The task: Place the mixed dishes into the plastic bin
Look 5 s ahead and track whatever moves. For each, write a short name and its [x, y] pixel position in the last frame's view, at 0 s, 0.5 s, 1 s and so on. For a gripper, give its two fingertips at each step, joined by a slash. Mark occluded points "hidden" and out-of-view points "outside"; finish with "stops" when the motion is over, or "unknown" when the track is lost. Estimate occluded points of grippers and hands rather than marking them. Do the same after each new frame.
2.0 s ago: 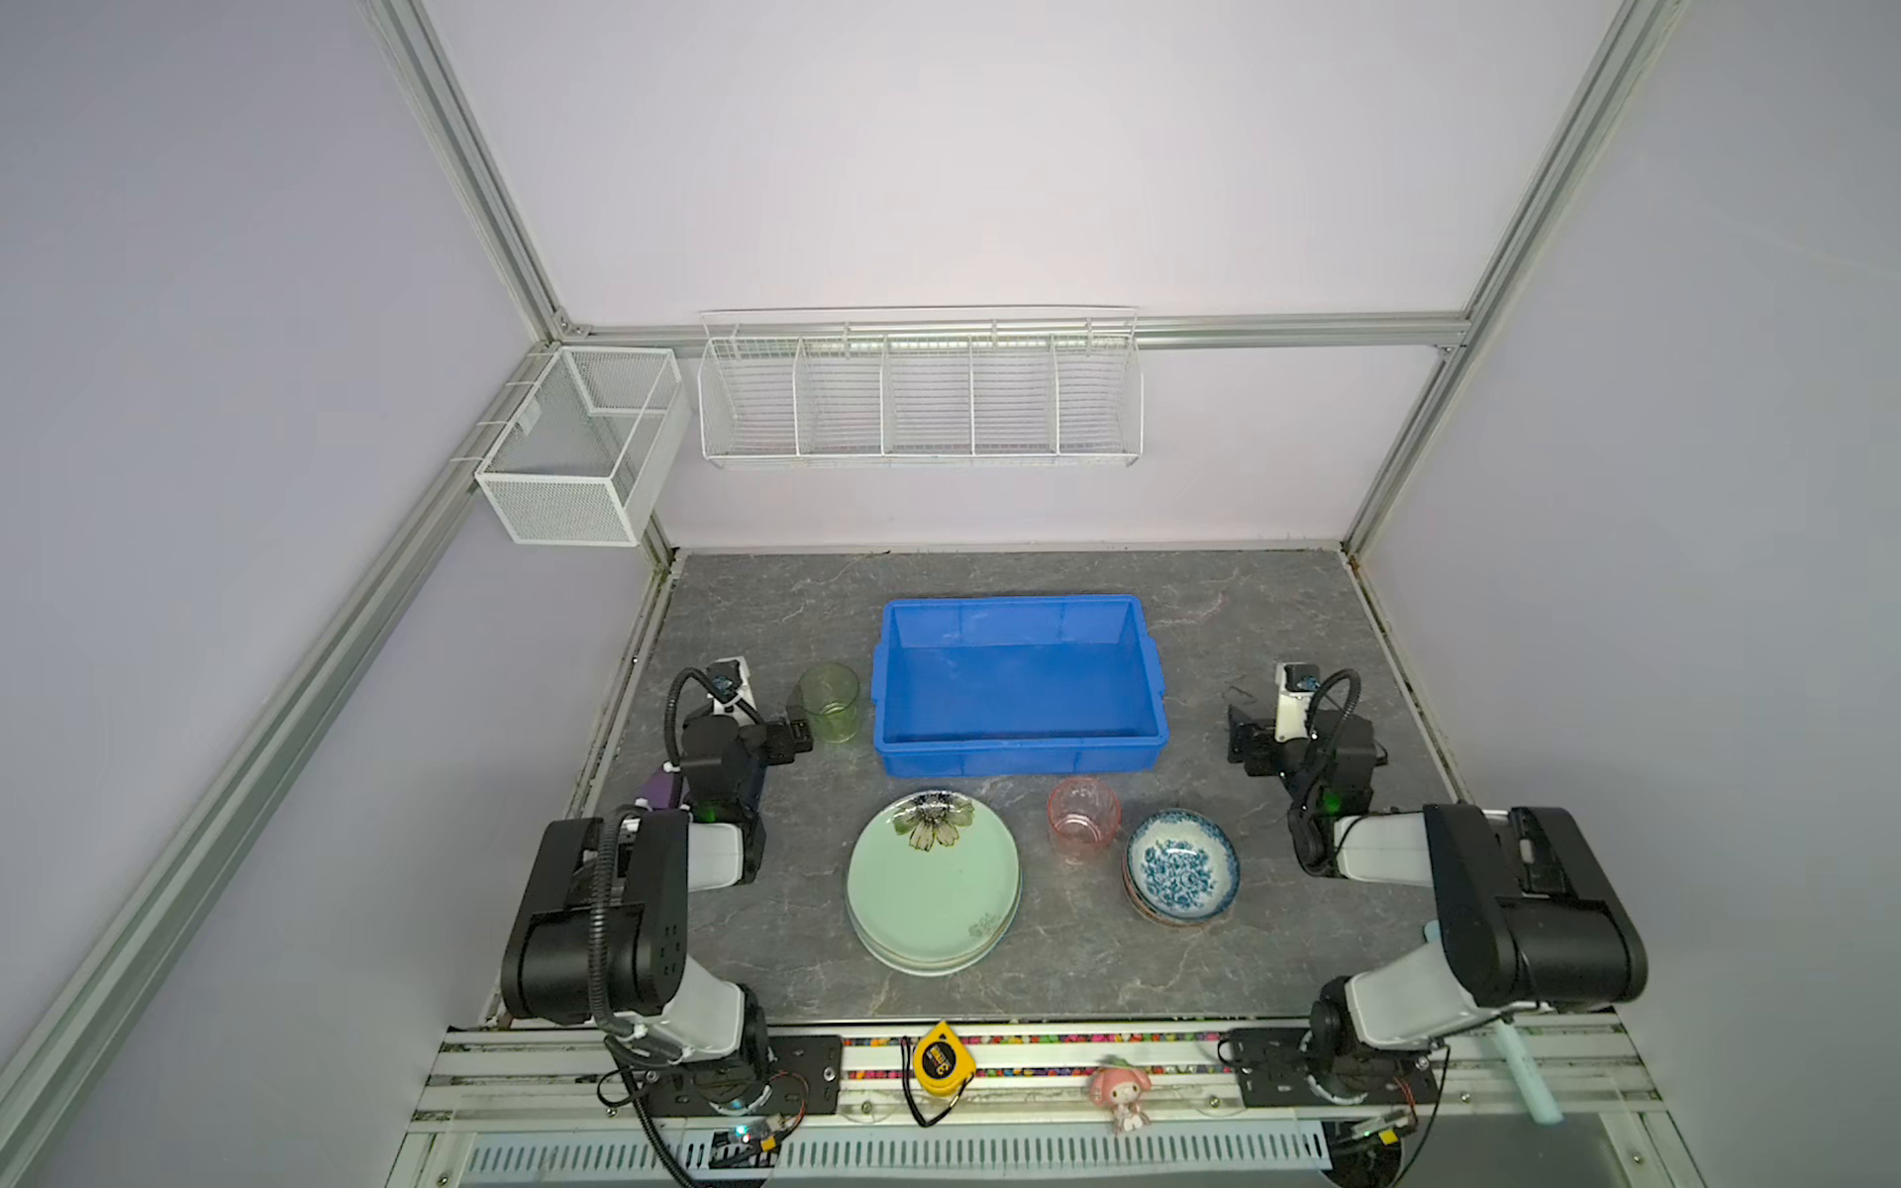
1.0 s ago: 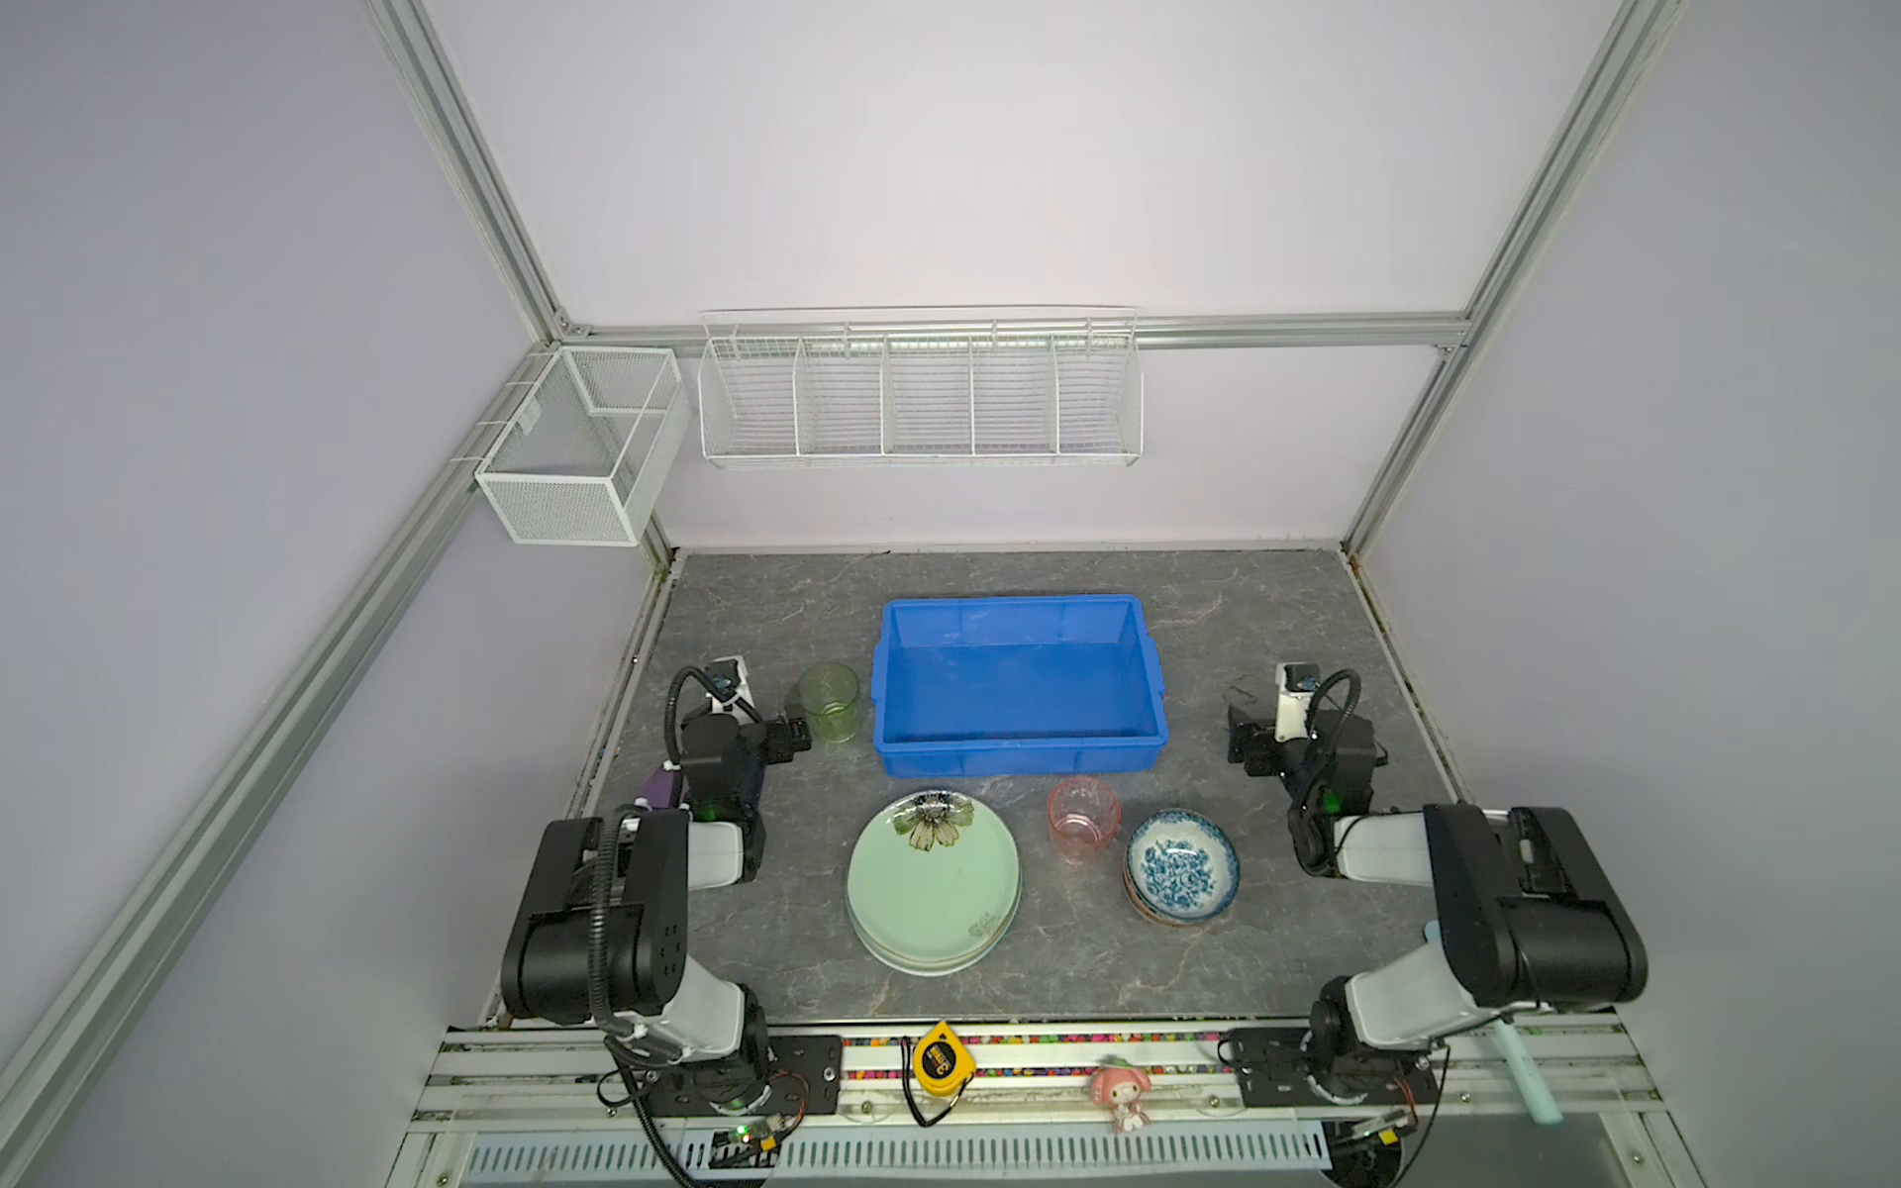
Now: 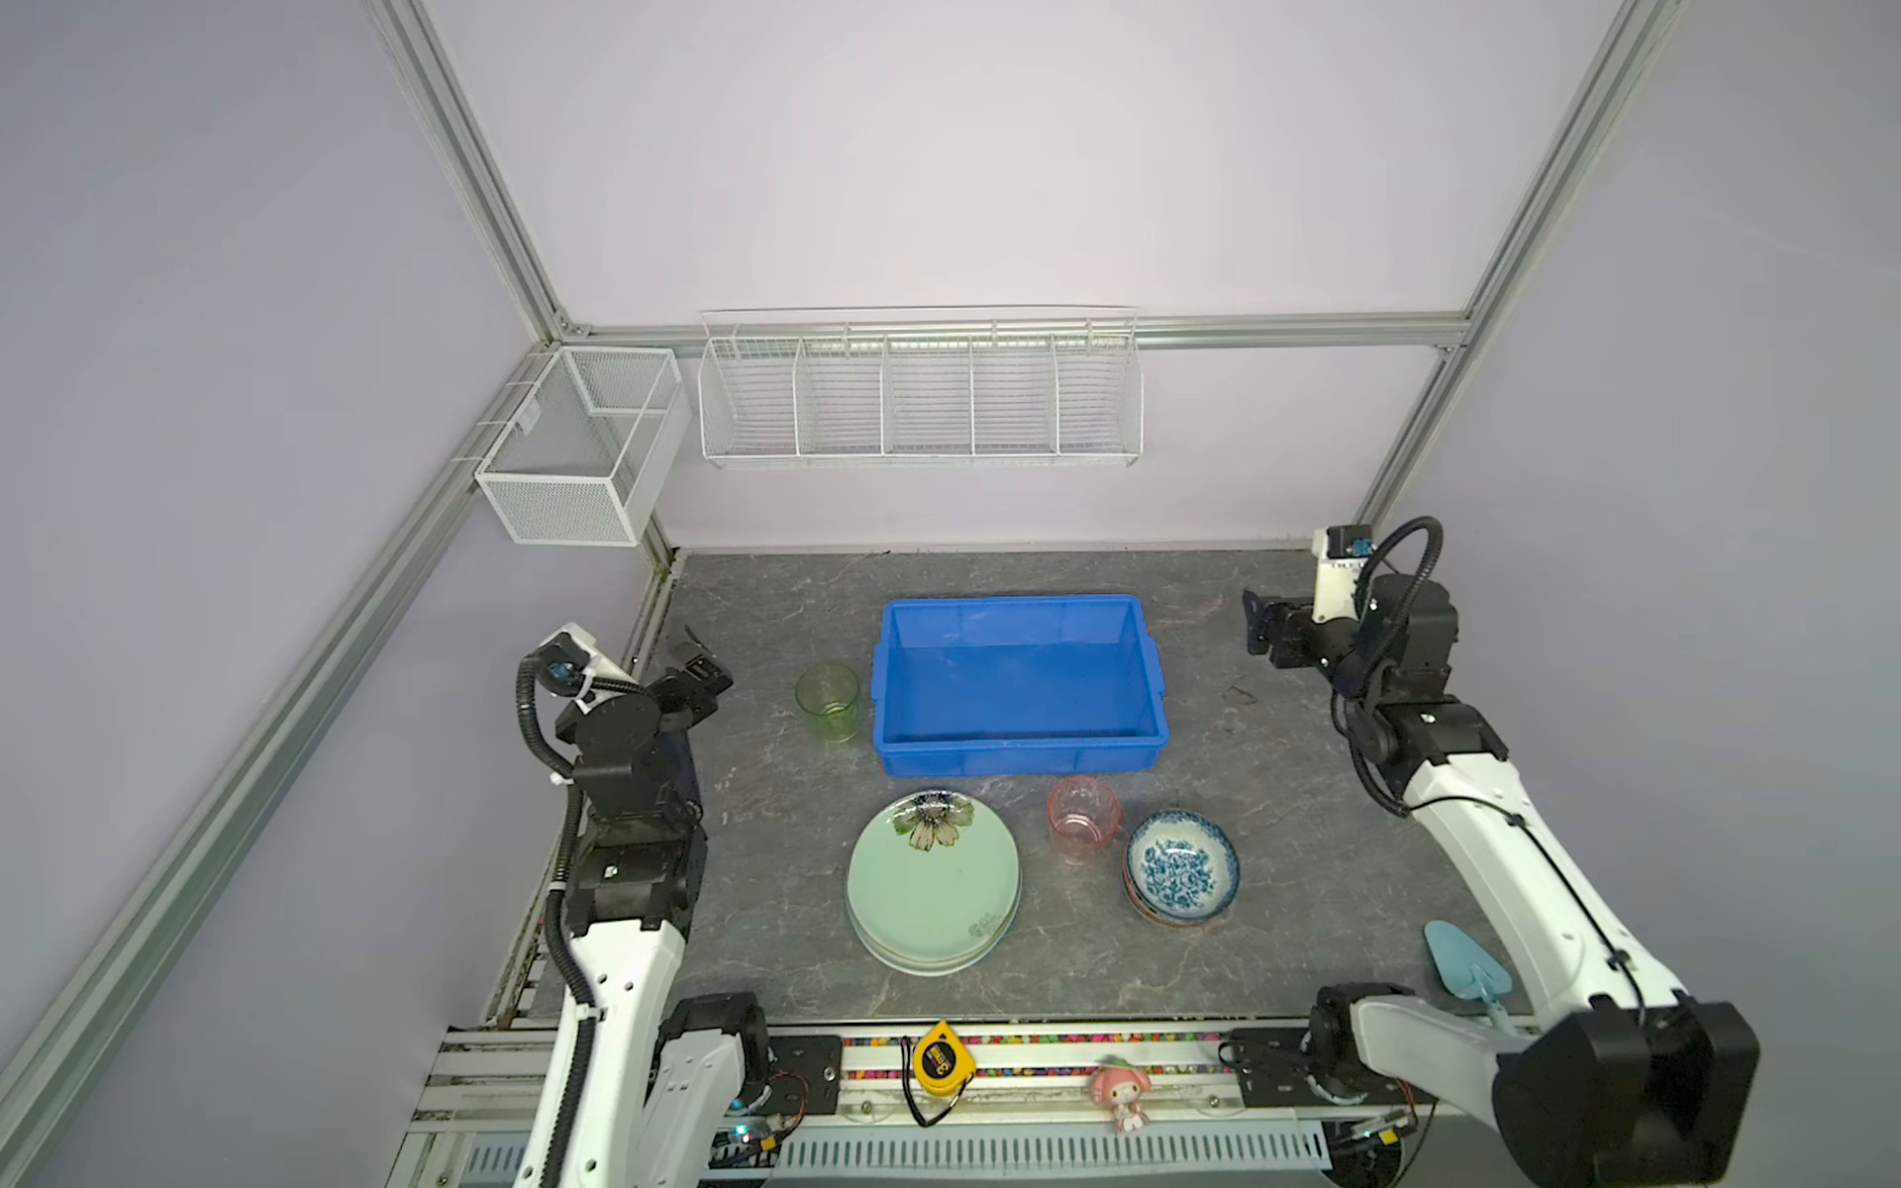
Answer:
robot's left gripper: [597, 675]/[677, 622] [677, 741]/[748, 686] [778, 868]/[841, 810] [812, 900]/[868, 840] [835, 909]/[885, 853] stops
robot's right gripper: [1250, 590]/[1319, 586] [1184, 648]/[1248, 632] [1097, 734]/[1146, 704] [1002, 815]/[1050, 781] [964, 816]/[1014, 785] [952, 813]/[1003, 782] [949, 825]/[1001, 795] [942, 833]/[996, 803] [937, 843]/[991, 813] stops

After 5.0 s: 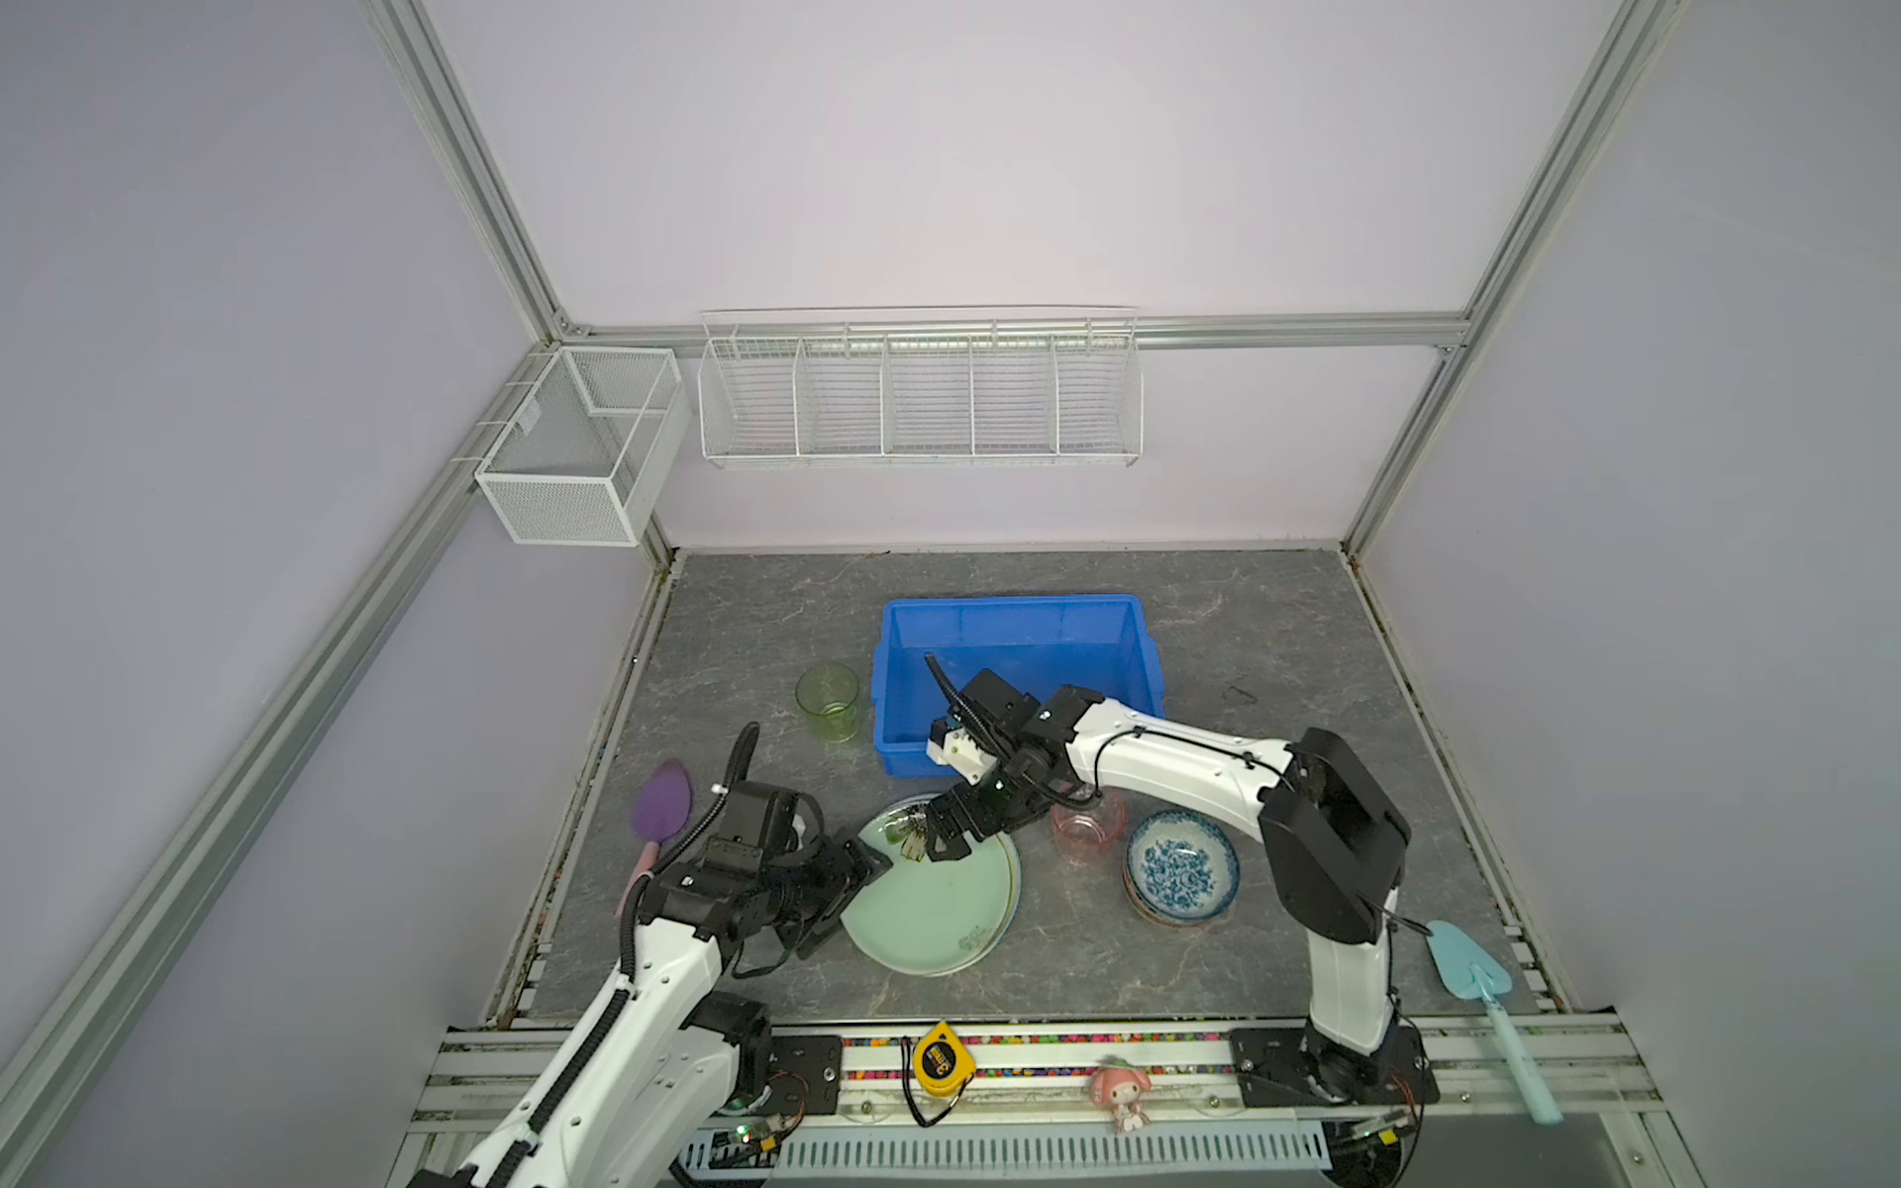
green flower plate: [924, 885] [927, 882] [930, 879] [932, 877] [931, 868] [930, 864] [933, 863] [941, 851] [951, 822] [962, 793] [969, 773]
robot's left gripper: [846, 917]/[889, 863] [851, 911]/[885, 862] [858, 894]/[887, 851] [866, 887]/[879, 867] [869, 880]/[874, 873] [868, 879]/[873, 873] [868, 874]/[873, 869] [881, 851]/[885, 846] [885, 811]/[889, 807] [898, 787]/[902, 783] [905, 768]/[908, 764]
robot's right gripper: [931, 852]/[984, 824] [933, 849]/[987, 822] [933, 850]/[987, 824] [933, 852]/[986, 827] [935, 855]/[988, 829] [932, 850]/[987, 823] [933, 828]/[989, 802] [966, 757]/[1019, 743] [995, 756]/[1036, 753] [1000, 750]/[1022, 753] [1014, 743]/[1022, 745]

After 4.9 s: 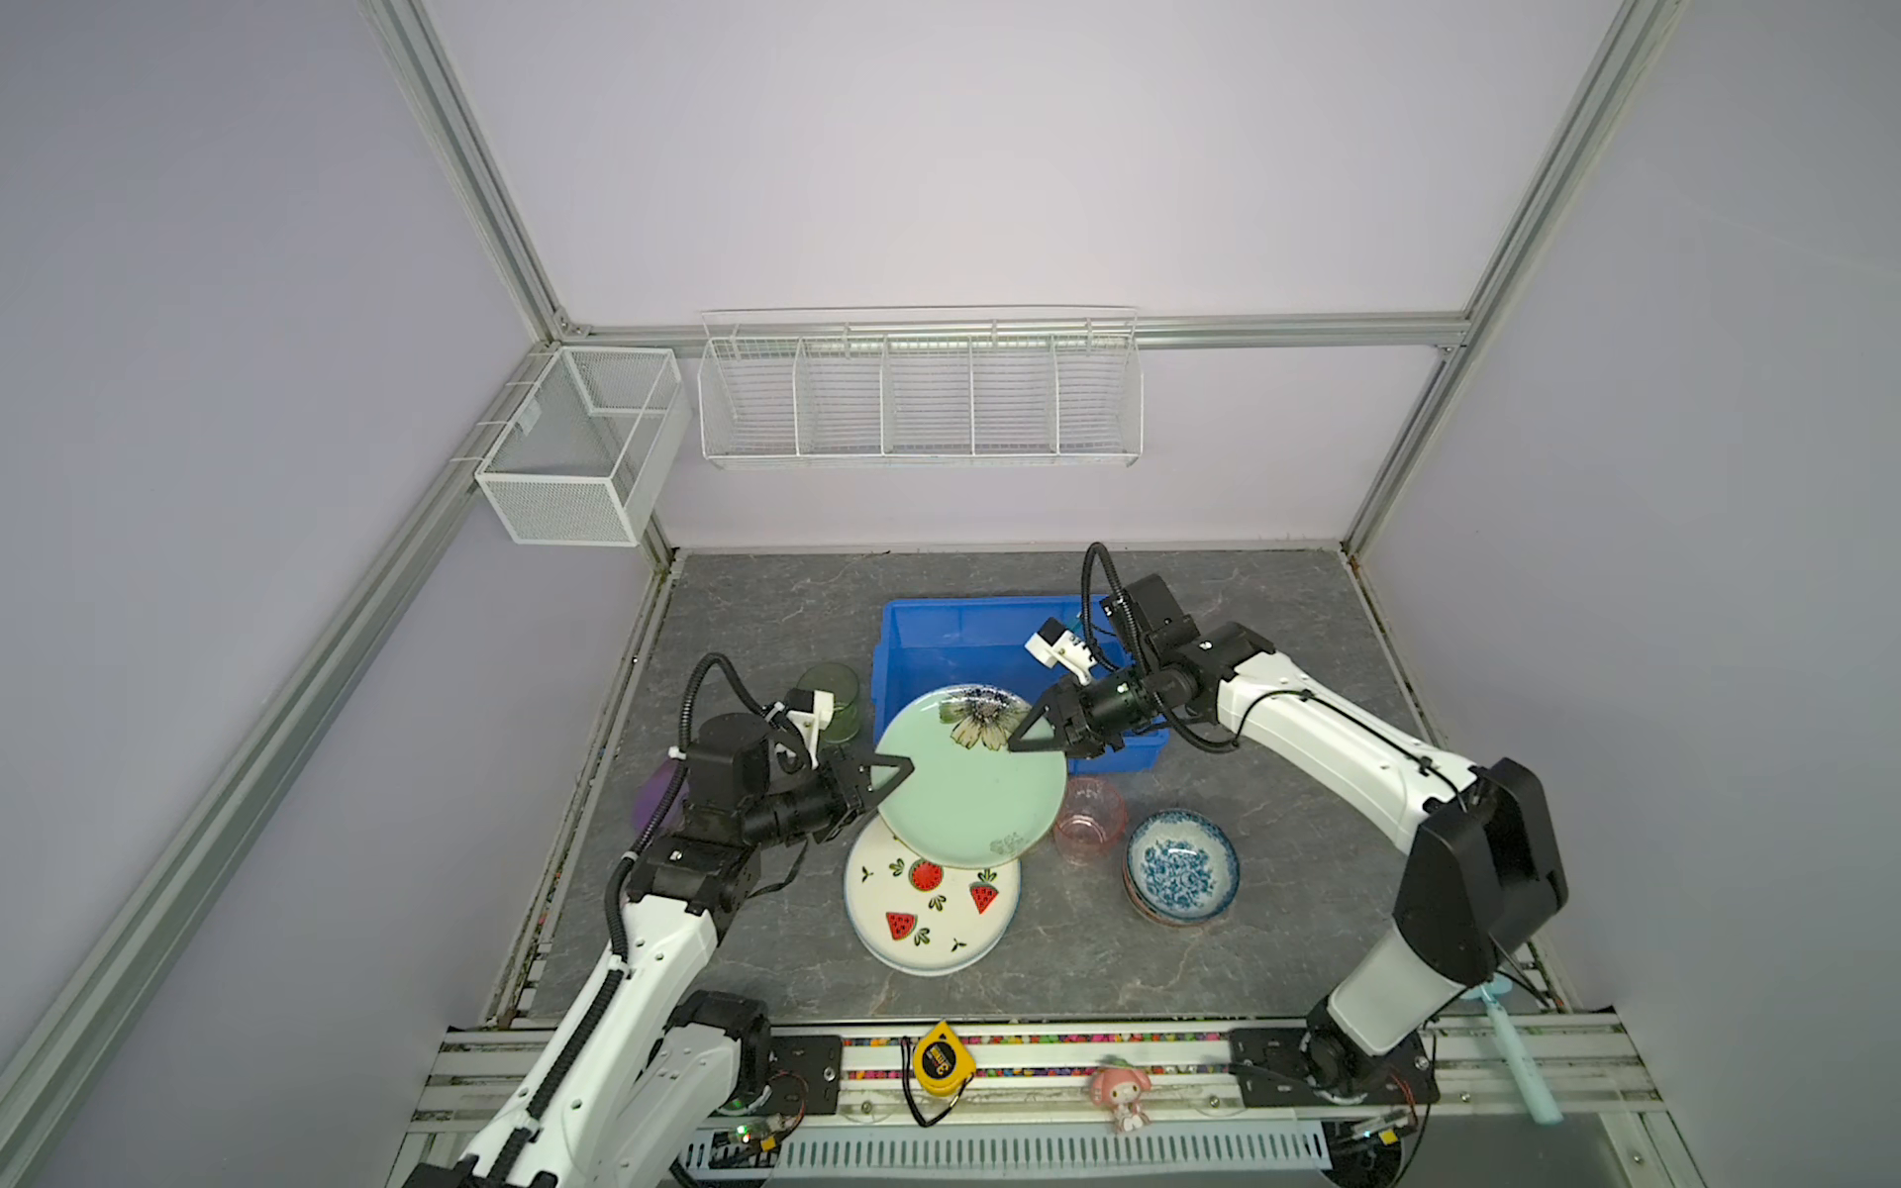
green flower plate: [968, 775] [971, 766] [986, 751] [999, 694] stops
robot's left gripper: [904, 770]/[908, 766] [905, 764]/[911, 757] [891, 763]/[925, 730] [839, 717]/[889, 683] [832, 726]/[886, 692] [833, 728]/[887, 694] [832, 733]/[886, 699] stops
robot's right gripper: [1011, 747]/[1021, 749] [1021, 732]/[1024, 733] [1038, 721]/[1041, 723] [1055, 662]/[1057, 664] [1047, 649]/[1050, 651] [1043, 653]/[1046, 655] [1050, 655]/[1054, 657] [1049, 660]/[1056, 663] [1047, 668]/[1064, 677] stops

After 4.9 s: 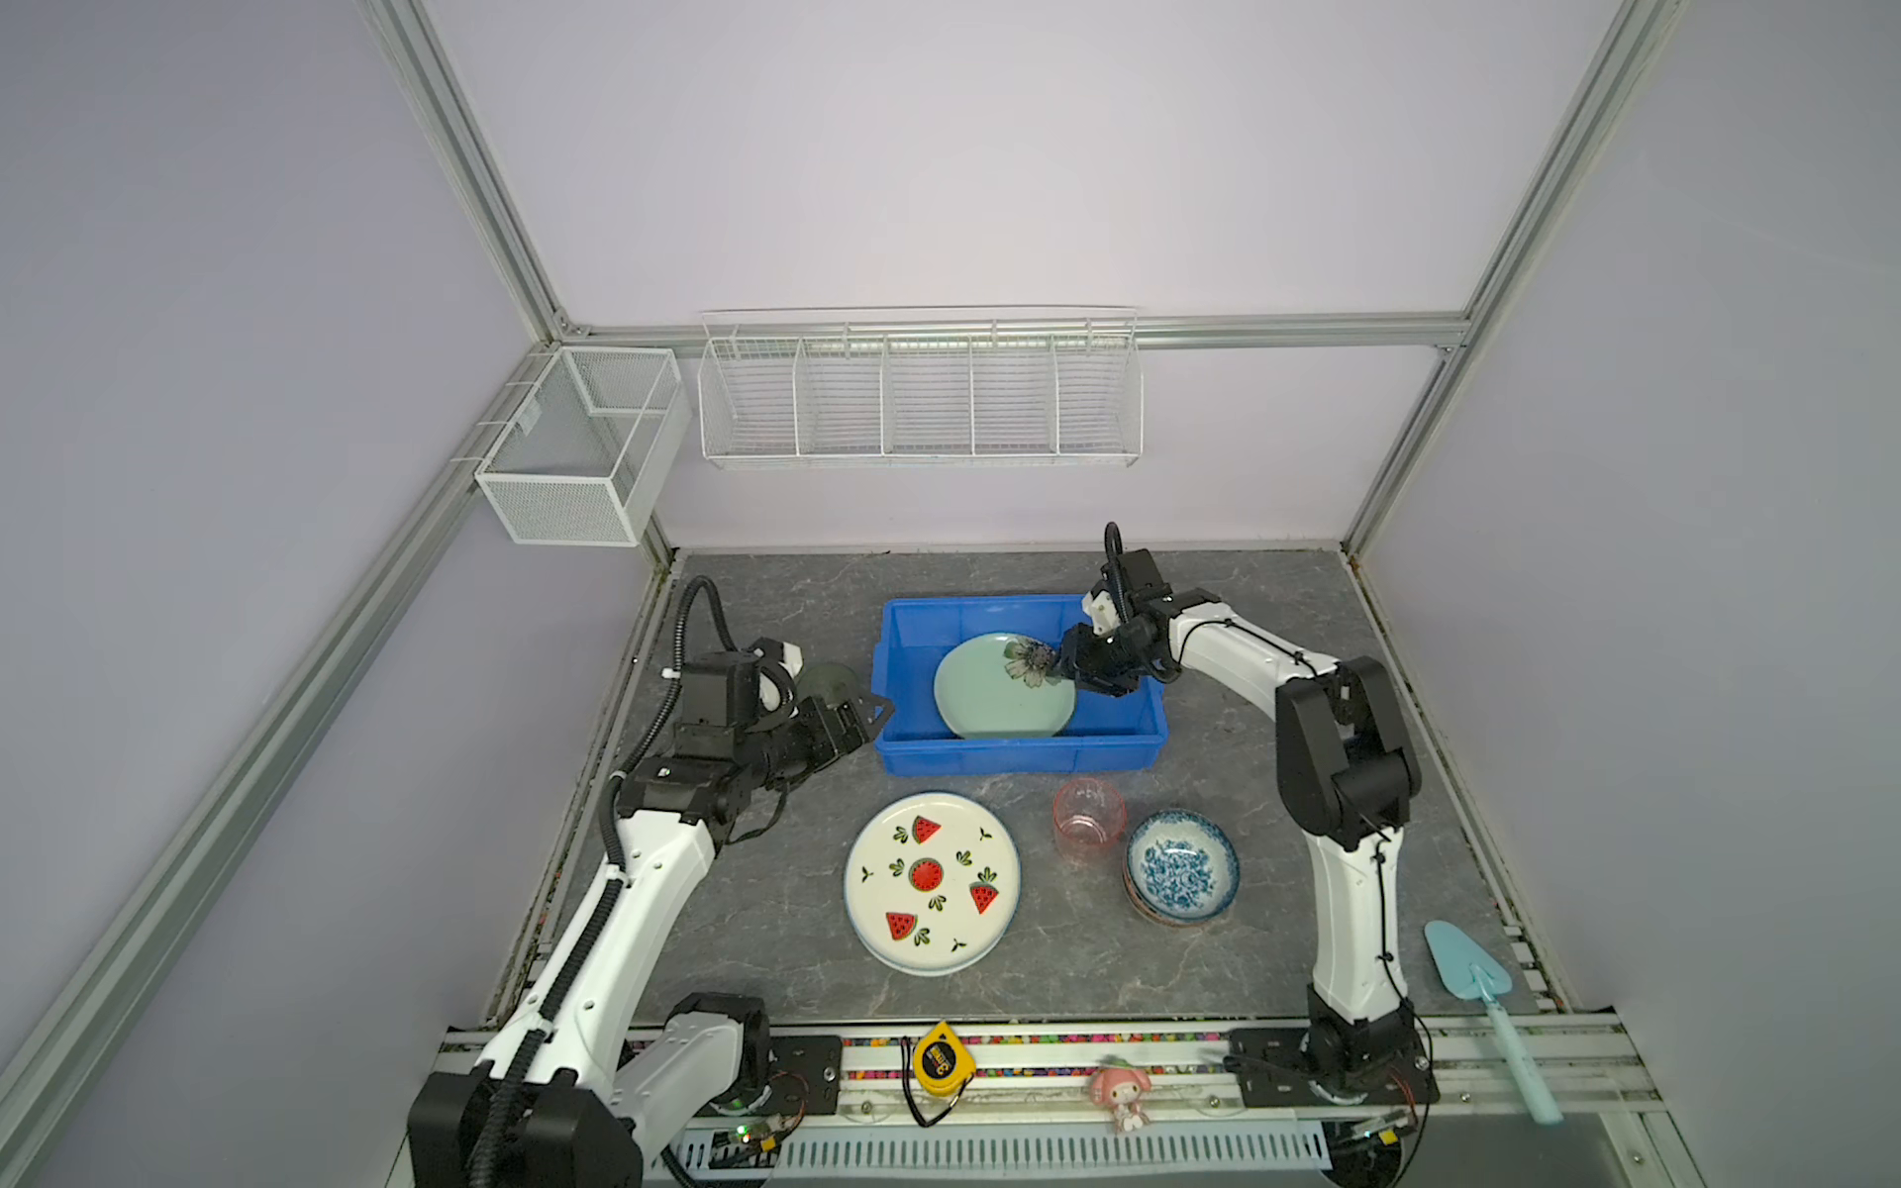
robot's left gripper: [835, 742]/[888, 707] [814, 775]/[873, 734] [785, 828]/[851, 782] [815, 904]/[865, 848] [827, 924]/[873, 867] [835, 923]/[879, 866] stops
robot's right gripper: [1049, 665]/[1077, 675] [1027, 644]/[1084, 648] [986, 704]/[1042, 684] [960, 831]/[1015, 799] [946, 844]/[1001, 815] [951, 838]/[1006, 813] [945, 844]/[998, 819] stops

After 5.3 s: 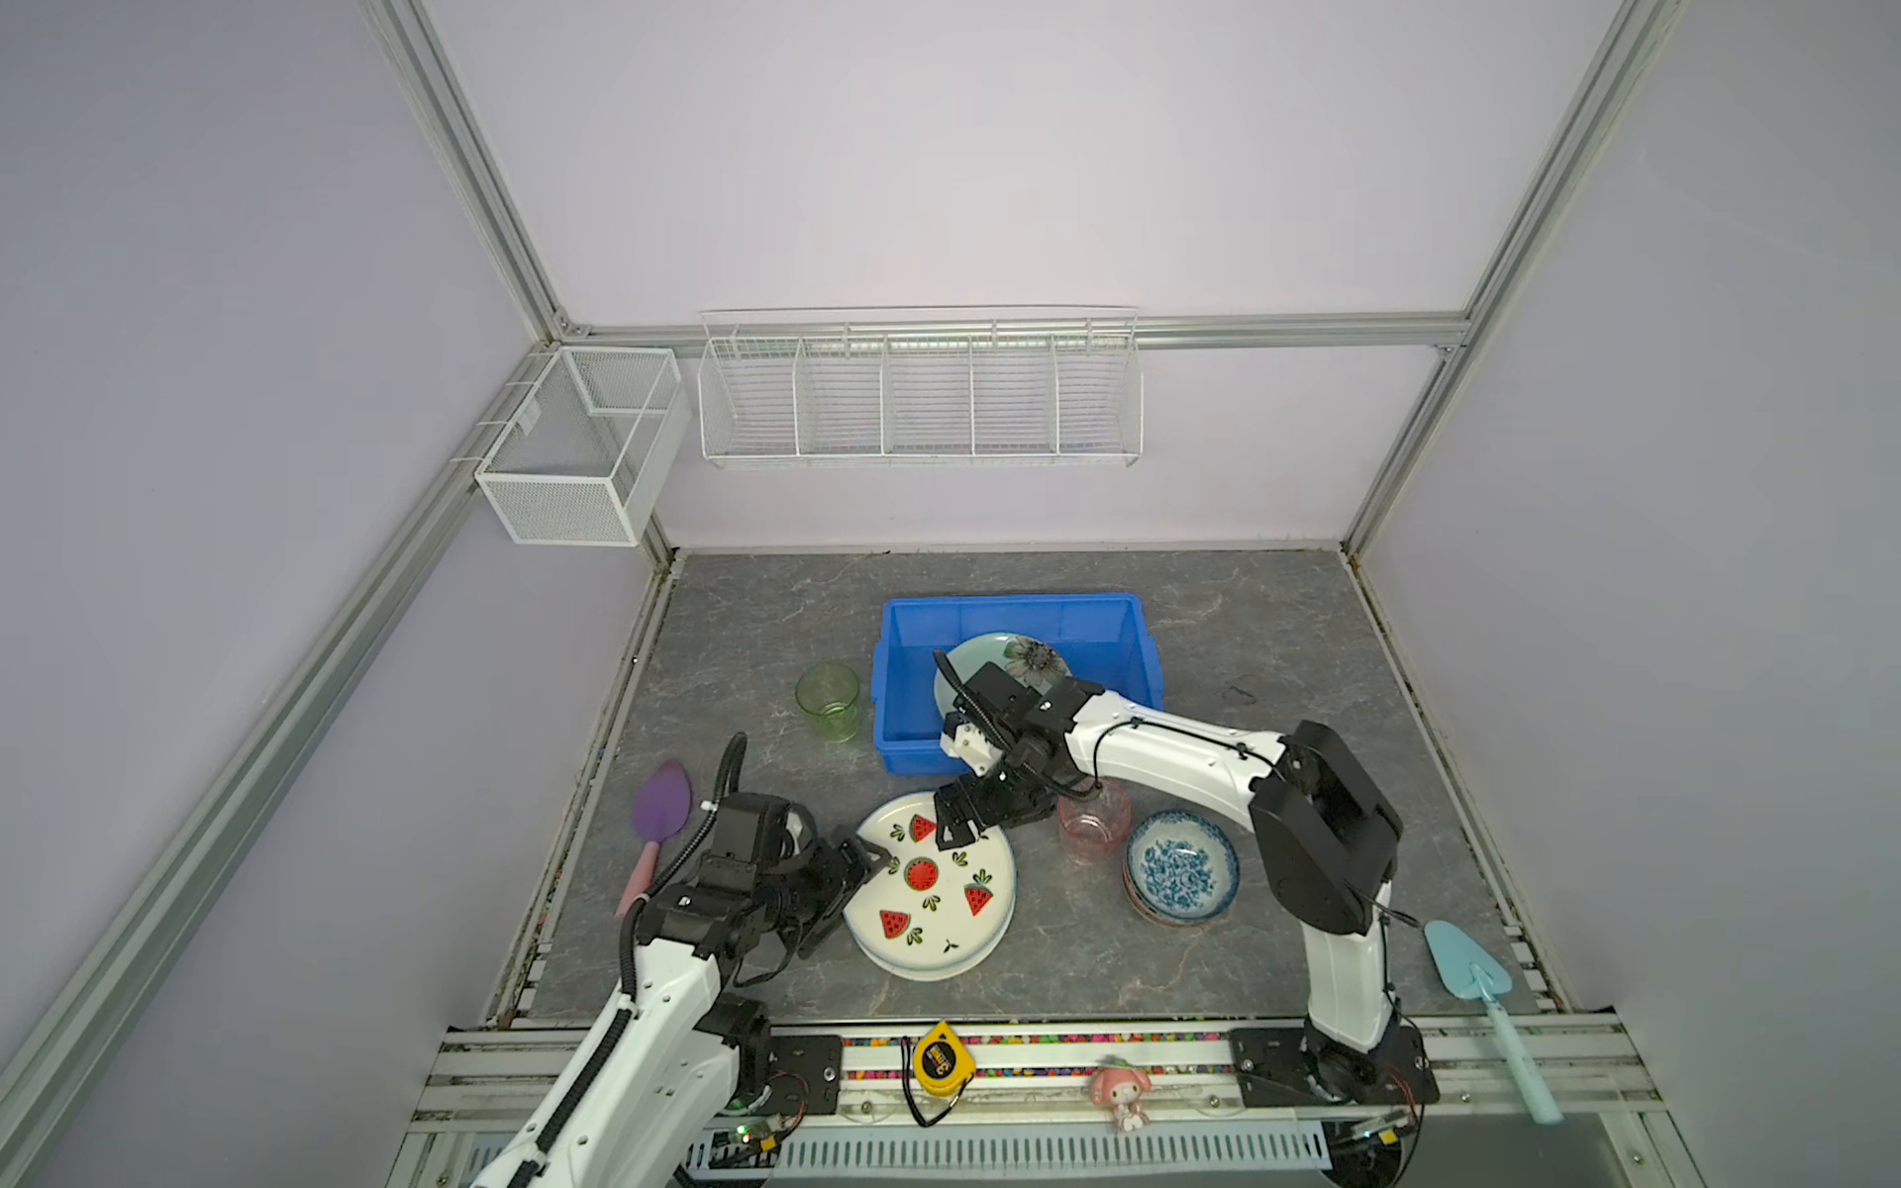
white watermelon-pattern plate: [927, 882] [927, 879] [925, 877] [924, 875] [924, 872] [925, 867] [927, 859] [927, 854] [927, 851] [930, 842] [937, 823]
robot's left gripper: [846, 912]/[888, 857] [847, 908]/[888, 855] [848, 908]/[888, 855] [848, 906]/[886, 856] [845, 900]/[881, 853] [848, 884]/[874, 849] [859, 867]/[875, 844] [868, 854]/[875, 843] stops
robot's right gripper: [939, 841]/[993, 820] [939, 838]/[994, 819] [934, 834]/[990, 816] [933, 832]/[990, 816] [931, 832]/[988, 817] [934, 830]/[990, 814] [933, 829]/[989, 813] [931, 827]/[987, 811] [931, 826]/[987, 809] [937, 823]/[991, 806] [950, 771]/[1001, 758]

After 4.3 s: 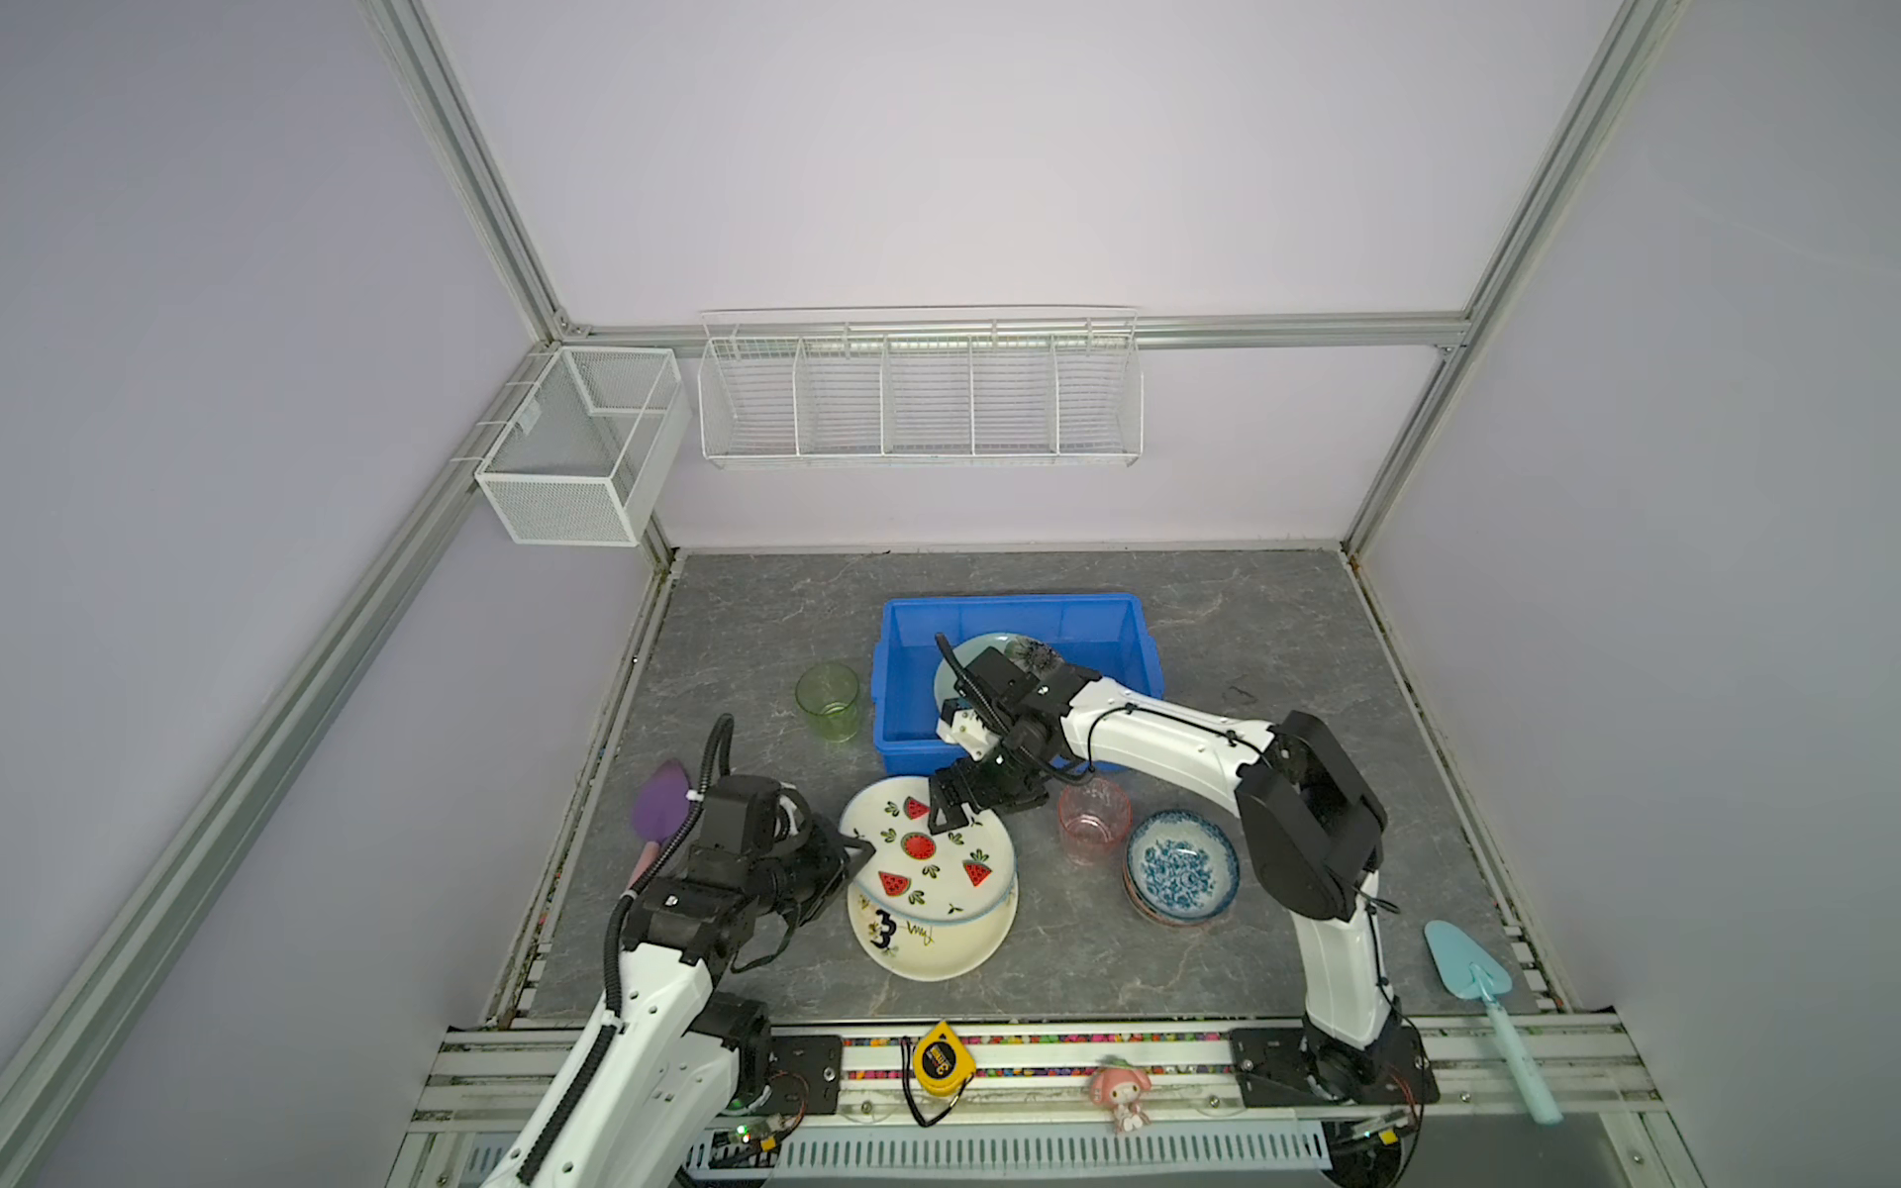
white watermelon-pattern plate: [927, 849] [934, 830] [942, 811] [950, 781] [965, 728] [965, 719] [965, 711] [965, 707] [962, 710] [965, 704] [988, 707]
robot's left gripper: [866, 856]/[871, 849] [869, 856]/[874, 850] [868, 830]/[873, 825] [883, 779]/[886, 775] [896, 731]/[899, 726] [900, 721]/[902, 716] [898, 713]/[901, 710] [898, 712]/[901, 708] [896, 716]/[902, 708] [888, 730]/[909, 704] [883, 717]/[911, 684]
robot's right gripper: [932, 825]/[987, 809] [945, 797]/[999, 782] [967, 747]/[1014, 740] [1014, 725]/[1055, 730] [1010, 712]/[1041, 722] [1010, 696]/[1028, 705] [1015, 691]/[1024, 697] [1019, 690]/[1024, 695] [1020, 691]/[1023, 694] [1022, 688]/[1025, 691] [1044, 689]/[1047, 692]

